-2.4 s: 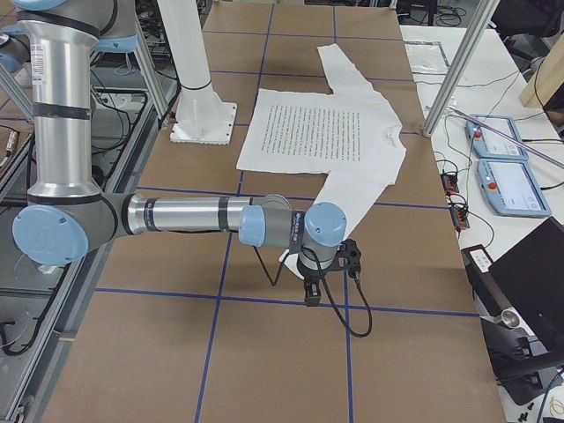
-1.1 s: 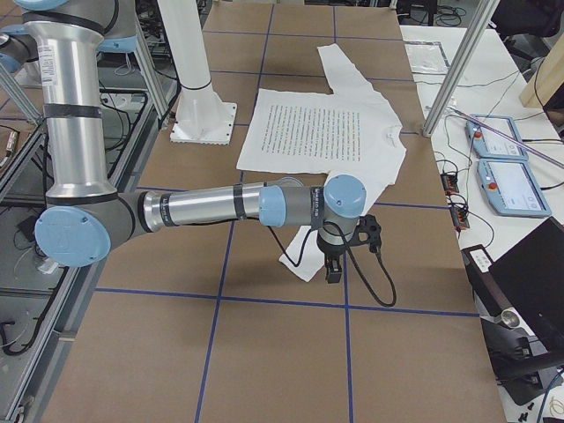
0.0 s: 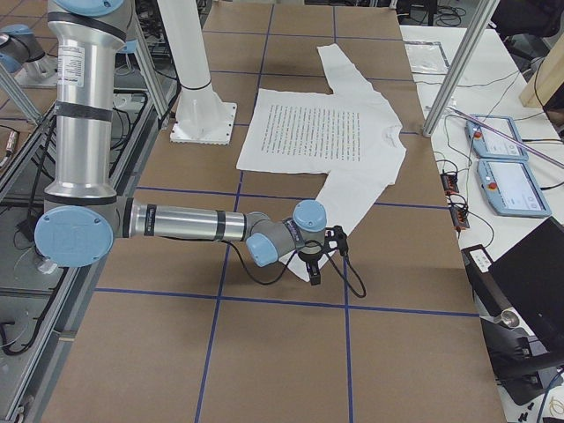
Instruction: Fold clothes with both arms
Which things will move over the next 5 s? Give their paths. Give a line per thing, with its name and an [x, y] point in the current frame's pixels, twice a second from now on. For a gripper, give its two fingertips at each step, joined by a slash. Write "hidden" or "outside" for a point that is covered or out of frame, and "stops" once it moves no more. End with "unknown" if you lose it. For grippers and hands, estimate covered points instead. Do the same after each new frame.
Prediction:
white long-sleeve printed shirt: [330, 144] [330, 144] [330, 144] [330, 143] [330, 143] [330, 142] [330, 139] [329, 134] [329, 130] stops
robot's right gripper: [307, 255]/[314, 280] [305, 257]/[312, 281] [303, 263]/[308, 287] [303, 267]/[307, 286] [310, 268]/[310, 273] [316, 242]/[316, 242] [335, 176]/[335, 176] [358, 114]/[358, 114] [353, 86]/[353, 86] [342, 84]/[342, 84] [334, 81]/[334, 81]

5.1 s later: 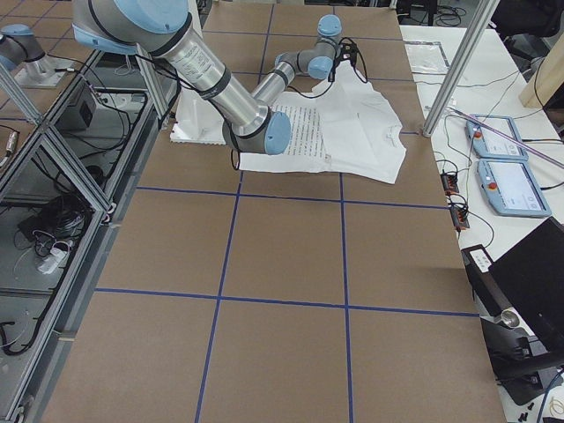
robot's left gripper: outside/[334, 1] outside/[334, 1] outside/[335, 1] outside/[337, 0] outside outside/[338, 0] [338, 11]/[335, 18] [330, 33]/[330, 41] [326, 42]/[327, 50] stops
robot's right gripper: [331, 80]/[331, 81] [323, 81]/[323, 82] [328, 88]/[328, 89] [336, 89]/[336, 89] [327, 83]/[328, 87] [326, 77]/[327, 91] [342, 84]/[341, 99] [358, 108]/[360, 124] [358, 135]/[364, 152] [356, 140]/[363, 157] [356, 139]/[363, 156]

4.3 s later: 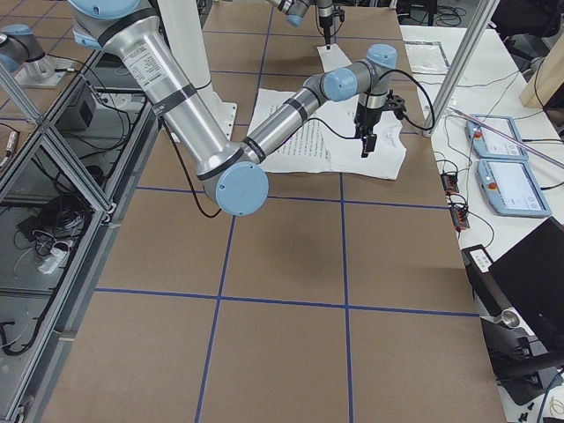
robot's left gripper: [326, 43]/[327, 50] [325, 43]/[326, 50] [326, 46]/[326, 50] [327, 47]/[327, 49] [327, 48]/[327, 48] [329, 48]/[329, 48] [326, 60]/[326, 60] [333, 72]/[333, 72] [341, 81]/[341, 81] [345, 97]/[345, 97] [325, 116]/[325, 116]
robot's right gripper: [357, 139]/[363, 157] [356, 139]/[363, 157] [356, 138]/[363, 155] [356, 139]/[363, 156] [358, 141]/[364, 159] [358, 146]/[364, 164] [356, 153]/[363, 171] [357, 168]/[364, 188] [356, 185]/[362, 206] [354, 192]/[359, 214] [353, 196]/[357, 218]

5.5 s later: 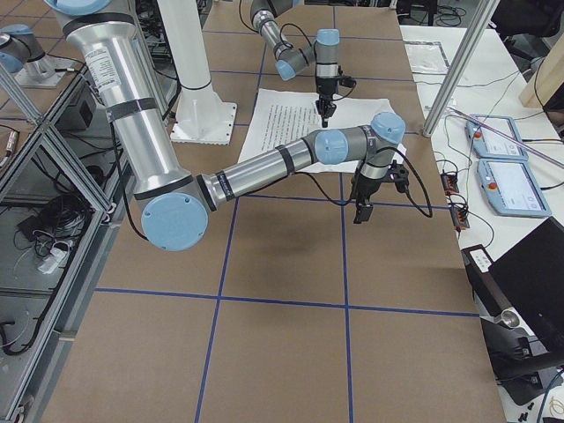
robot's left gripper: [324, 128]/[324, 128] [315, 133]/[316, 133] [311, 131]/[316, 134] [311, 115]/[320, 119] [308, 83]/[311, 87] [301, 64]/[301, 69] [298, 58]/[298, 63] stops
robot's right gripper: [352, 199]/[357, 222] [355, 201]/[359, 224] [356, 199]/[360, 222] [353, 187]/[356, 210] [315, 169]/[314, 190] [279, 162]/[274, 181] [249, 154]/[244, 172] [244, 154]/[239, 170] [244, 157]/[239, 172] [243, 160]/[239, 171] [240, 164]/[239, 168]

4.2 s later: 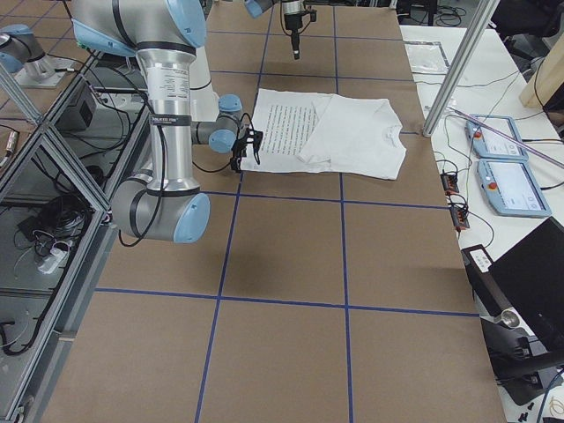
robot's left gripper: [297, 56]/[296, 60] [297, 56]/[296, 60] [297, 56]/[297, 61] [296, 57]/[296, 62] [277, 74]/[279, 80] [267, 84]/[270, 92] [265, 85]/[268, 94] [263, 86]/[266, 95] [261, 88]/[263, 97] [258, 91]/[260, 98] [258, 92]/[259, 98]
robot's right gripper: [244, 158]/[239, 172] [242, 163]/[240, 169] [240, 163]/[239, 166] [240, 160]/[240, 160] [245, 153]/[245, 153] [249, 150]/[249, 150] stops

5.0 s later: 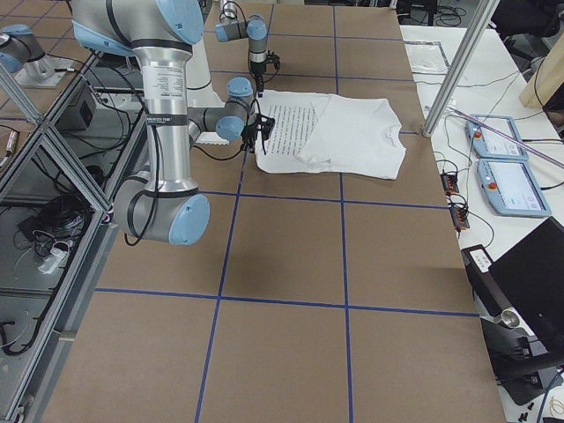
white long-sleeve printed shirt: [327, 134] [327, 134] [327, 134] [327, 134] [321, 130] [309, 125] [300, 124] [293, 123] [302, 122] [312, 121] [318, 121]
robot's left gripper: [258, 92]/[259, 98] [258, 93]/[259, 97] [259, 93]/[260, 96] [260, 94]/[260, 94] [256, 85]/[256, 86] [234, 72]/[234, 73] [218, 63]/[218, 63] [242, 58]/[242, 59] [284, 56]/[284, 57] [317, 62]/[318, 62] [333, 75]/[334, 75]
robot's right gripper: [253, 152]/[252, 152] [253, 152]/[253, 152] [253, 152]/[253, 152] [253, 151]/[253, 152] [250, 146]/[250, 146] [224, 134]/[224, 134] [208, 129]/[208, 129] [246, 126]/[246, 127] [296, 117]/[296, 118] [333, 124]/[332, 124] [349, 131]/[348, 131]

